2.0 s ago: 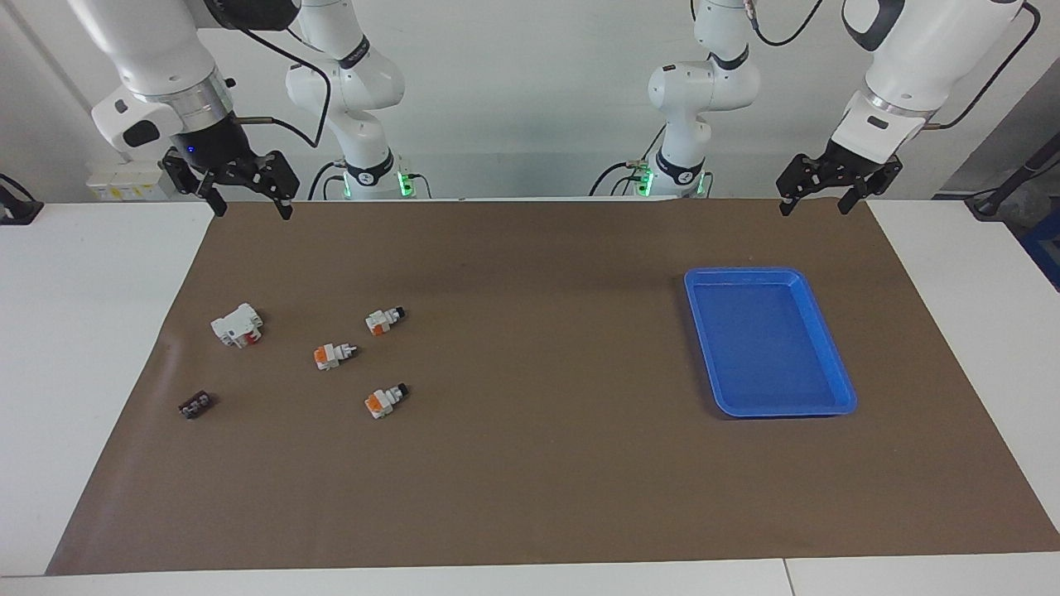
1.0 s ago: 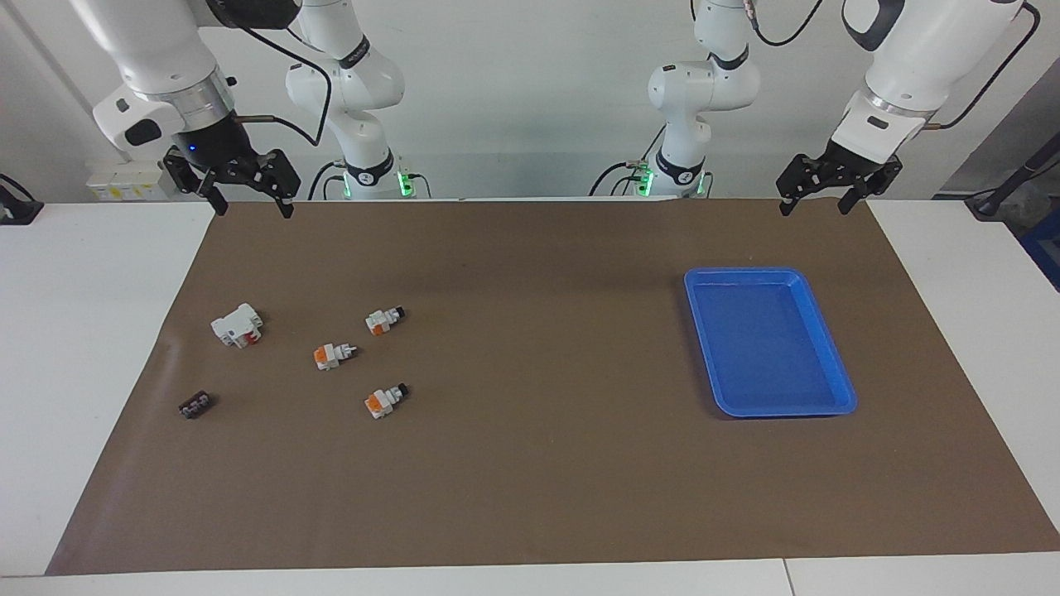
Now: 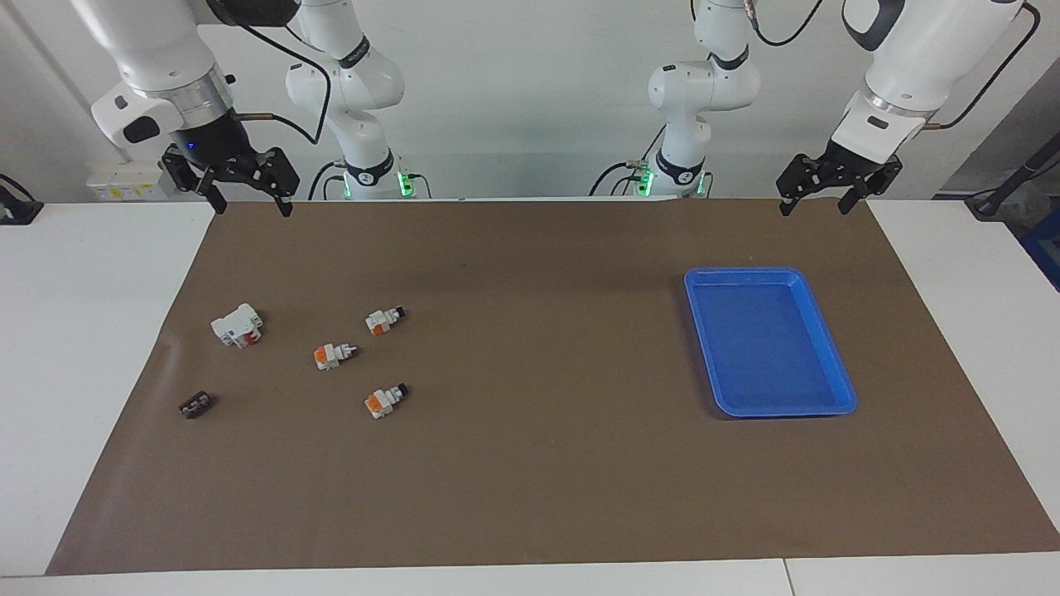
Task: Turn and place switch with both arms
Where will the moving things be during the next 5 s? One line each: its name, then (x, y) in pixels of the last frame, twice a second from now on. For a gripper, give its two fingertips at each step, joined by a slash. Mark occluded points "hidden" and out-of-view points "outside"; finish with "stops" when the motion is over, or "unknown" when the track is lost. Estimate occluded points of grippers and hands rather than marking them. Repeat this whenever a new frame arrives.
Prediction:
white and orange rotary switch with black knob: (384, 320) (384, 320) (384, 320) (384, 320) (384, 320) (384, 320) (384, 320) (384, 320) (386, 320) (386, 318) (414, 310)
robot's left gripper: (787, 211)/(842, 209) (787, 211)/(842, 209) (792, 216)/(848, 214) (800, 222)/(858, 220) (803, 233)/(862, 231) (797, 260)/(855, 258) (795, 260)/(852, 258) (785, 254)/(841, 252) (779, 254)/(834, 253) (778, 254)/(833, 253) (762, 255)/(815, 256)
robot's right gripper: (225, 210)/(286, 213) (225, 210)/(286, 212) (249, 219)/(304, 230) (269, 248)/(328, 235) (318, 261)/(349, 225) (329, 271)/(352, 234) (365, 330)/(365, 294) (381, 340)/(369, 307) (383, 336)/(371, 307) (382, 329)/(377, 318) (412, 324)/(404, 314)

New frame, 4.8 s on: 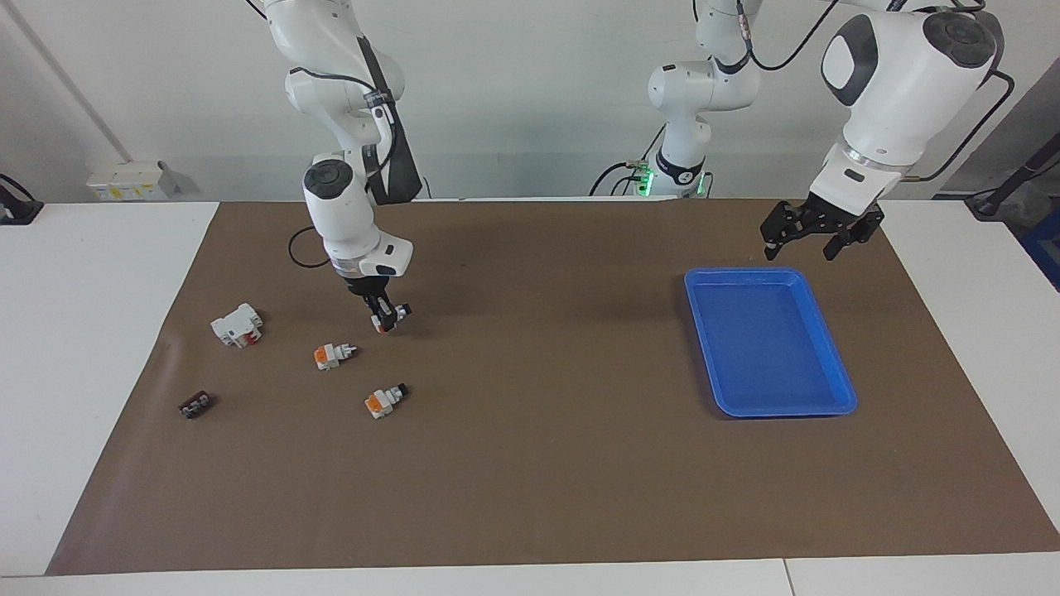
white and orange rotary switch with black knob: (389, 318) (463, 295) (556, 238) (581, 224) (587, 222) (588, 222) (588, 222) (586, 224) stops
robot's left gripper: (771, 255)/(825, 255) (732, 249)/(774, 253) (670, 238)/(694, 240) (645, 221)/(655, 221) (628, 209)/(636, 209) (613, 212)/(619, 212) (609, 211)/(613, 211) (603, 216)/(605, 216) stops
robot's right gripper: (391, 329)/(384, 319) (463, 307)/(457, 297) (551, 253)/(548, 243) (576, 238)/(574, 227) stops

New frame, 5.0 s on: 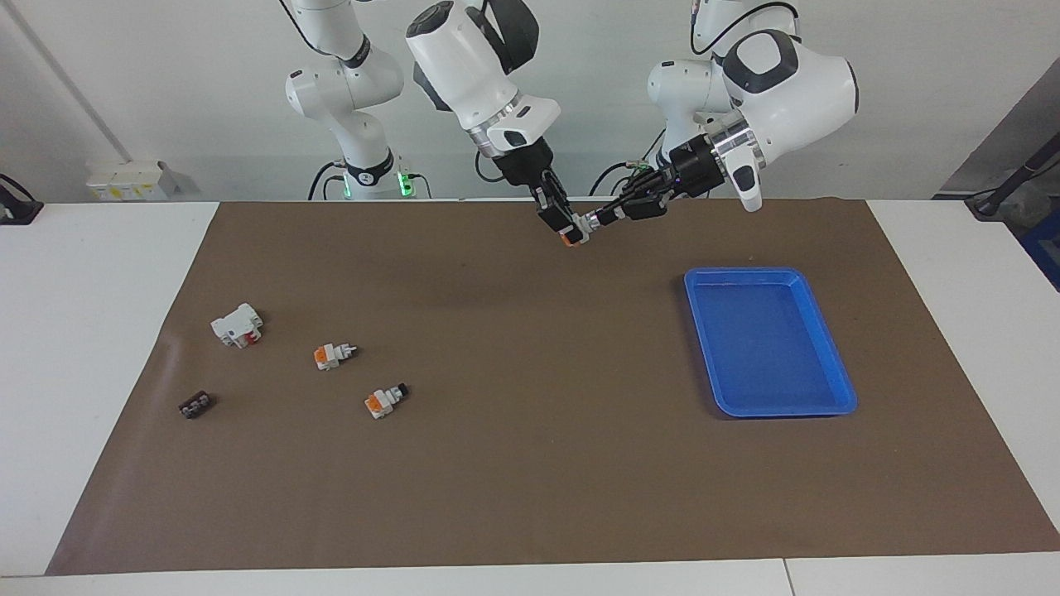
white and orange rotary switch with black knob: (581, 228) (581, 233) (584, 235) (586, 236) (586, 238) (590, 244) (605, 260) (625, 274) (679, 284) (722, 284) (741, 280)
robot's left gripper: (601, 220)/(601, 217) (603, 226)/(601, 221) (606, 229)/(603, 223) (609, 231)/(605, 225) (609, 231)/(606, 226) (609, 232)/(606, 227) (624, 252)/(620, 247) (641, 262)/(638, 258) (700, 277)/(698, 273) (735, 274)/(736, 271) (757, 269)/(761, 268)
robot's right gripper: (578, 240)/(576, 230) (578, 245)/(576, 235) (580, 248)/(579, 237) (582, 250)/(581, 239) (583, 251)/(581, 240) (583, 252)/(582, 241) (579, 242)/(576, 215) (483, 283)/(497, 246) (367, 316)/(415, 285) (284, 300)/(347, 290) (189, 218)/(253, 220)

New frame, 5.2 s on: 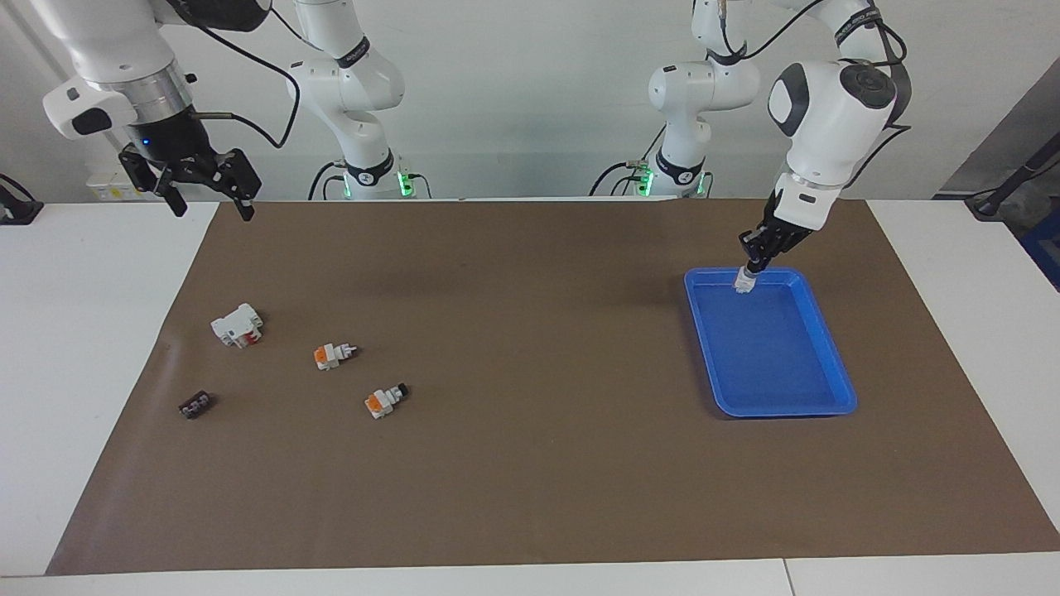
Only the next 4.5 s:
white and orange rotary switch with black knob: (745, 280) (741, 290) (744, 303) stops
robot's left gripper: (754, 269)/(759, 267) (751, 282)/(756, 282) (751, 296)/(756, 297) (740, 294)/(765, 297) (744, 283)/(775, 288) (786, 220)/(844, 224) (799, 213)/(860, 216) (793, 228)/(850, 231) (793, 227)/(849, 229) (798, 243)/(853, 247)
robot's right gripper: (185, 213)/(247, 217) (200, 206)/(261, 210) (201, 206)/(262, 210) (204, 207)/(264, 211) (207, 208)/(267, 212) stops

